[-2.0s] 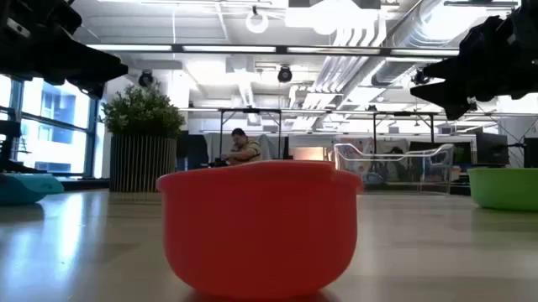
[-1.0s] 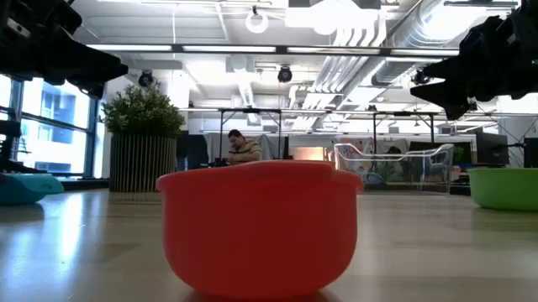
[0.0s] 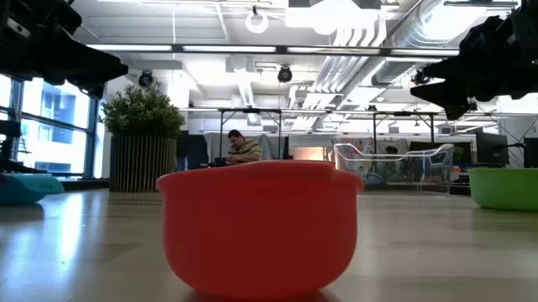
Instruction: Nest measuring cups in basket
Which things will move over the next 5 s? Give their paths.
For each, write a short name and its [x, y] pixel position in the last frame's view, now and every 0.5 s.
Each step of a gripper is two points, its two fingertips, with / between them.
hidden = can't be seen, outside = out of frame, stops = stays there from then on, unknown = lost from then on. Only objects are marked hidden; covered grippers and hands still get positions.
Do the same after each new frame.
robot's left gripper: [127, 70]/[120, 64] [127, 70]/[120, 65] [128, 71]/[123, 65] [133, 61]/[129, 52] [134, 36]/[130, 25] [130, 8]/outside [131, 8]/outside [131, 10]/outside [133, 16]/[129, 5] [133, 16]/[129, 5] [136, 27]/[132, 17]
robot's right gripper: [422, 75]/[411, 93] [422, 75]/[411, 93] [422, 75]/[411, 93] [422, 75]/[411, 92] [422, 74]/[410, 91] [419, 55]/[410, 83] [419, 25]/[410, 54] outside outside/[419, 26] [394, 28]/[416, 54] [416, 83]/[454, 100]

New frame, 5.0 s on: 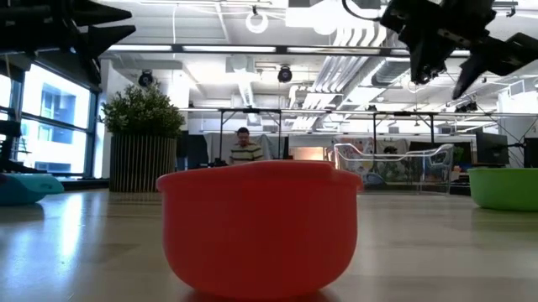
orange measuring cup: [298, 183] [298, 183] [298, 183] [298, 183] [298, 183] [300, 179] [302, 164] [313, 157] [325, 166] [329, 173] [330, 180]
robot's left gripper: [136, 27]/[132, 17] [137, 37]/[134, 27] [137, 37]/[134, 27] [137, 37]/[134, 27] [137, 37]/[134, 27] [137, 39]/[134, 29] [137, 40]/[134, 30] stops
robot's right gripper: [416, 83]/[454, 100] [354, 83]/[390, 106] [319, 131]/[356, 146] [318, 161]/[355, 171] [321, 175]/[349, 182] [333, 180]/[336, 181] [330, 173]/[330, 173] [320, 153]/[320, 153] [321, 168]/[321, 168] [323, 173]/[323, 173] [323, 173]/[323, 174]

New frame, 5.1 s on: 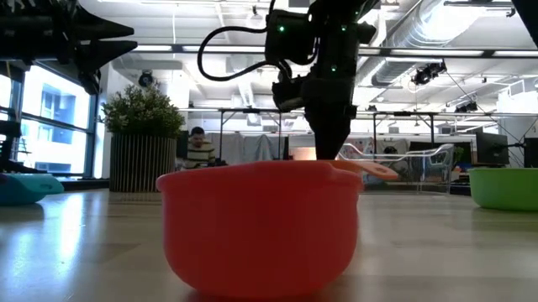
robot's left gripper: [137, 43]/[134, 33] [137, 46]/[135, 36] [133, 40]/[129, 29] [125, 11]/outside [131, 16]/[128, 6] [139, 29]/[136, 20] [139, 29]/[137, 19] [141, 32]/[139, 23] stops
robot's right gripper: [322, 171]/[323, 172] [310, 122]/[313, 125] [317, 59]/[321, 62] [307, 1]/[312, 5] outside outside outside [436, 41]/[441, 43] [459, 96]/[474, 100] [484, 146]/[501, 151] [494, 171]/[511, 175]

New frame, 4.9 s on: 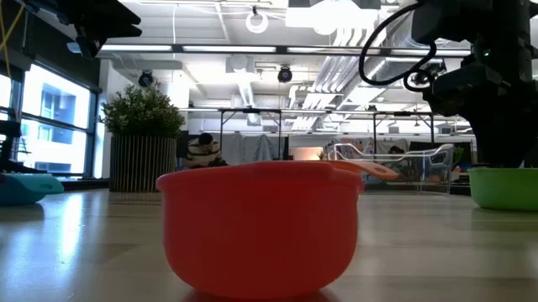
green measuring cup: [509, 188] [509, 188] [509, 182] [450, 124] [378, 79] [357, 89] [337, 99] [324, 114] [332, 138] [334, 145] [335, 153]
robot's right gripper: [493, 168]/[510, 172] [504, 186]/[519, 187] [501, 187]/[502, 187] [422, 118]/[422, 119] [347, 48]/[347, 48] [306, 23]/[306, 24] [299, 74]/[299, 74] [310, 109]/[310, 109] [317, 134]/[317, 134] [321, 143]/[321, 143] [323, 146]/[326, 148]

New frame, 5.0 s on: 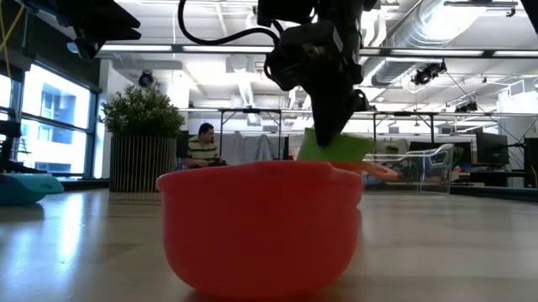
green measuring cup: [335, 153] [338, 155] [338, 155] [338, 155] [338, 156] [339, 164] [342, 172] [344, 176] stops
robot's left gripper: [141, 37]/[141, 28] [141, 37]/[141, 28] [141, 37]/[141, 29] [141, 37]/[141, 29] [141, 38]/[141, 29] [140, 41]/[139, 33] [138, 44]/[138, 37] [139, 42]/[138, 35] [133, 33]/[131, 22] [126, 5]/outside [119, 0]/outside
robot's right gripper: [323, 146]/[326, 148] [324, 127]/[330, 132] [327, 138]/[334, 141] [326, 157]/[333, 160] [325, 169]/[332, 172] [329, 181]/[337, 182] [333, 179]/[341, 181] [345, 141]/[353, 143] [304, 76]/[316, 81] [293, 21]/[303, 27] [313, 5]/[320, 10]

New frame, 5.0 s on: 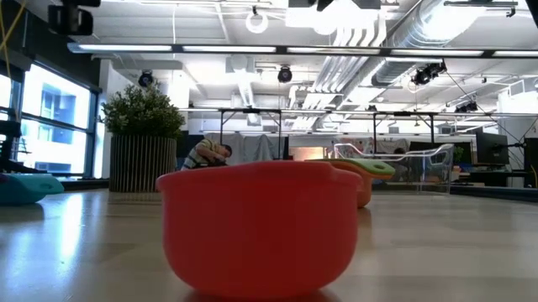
purple measuring cup: [2, 179] [2, 179] [2, 179] [2, 179] [2, 179] [3, 180] [3, 177] [24, 144] [74, 104] [146, 99] [175, 118]
robot's left gripper: outside [55, 51]/[62, 40] outside outside outside outside outside outside [97, 131]/[97, 131] [178, 104]/[178, 104] [190, 123]/[189, 123]
robot's right gripper: [312, 6]/[319, 12] [324, 5]/[329, 9] stops

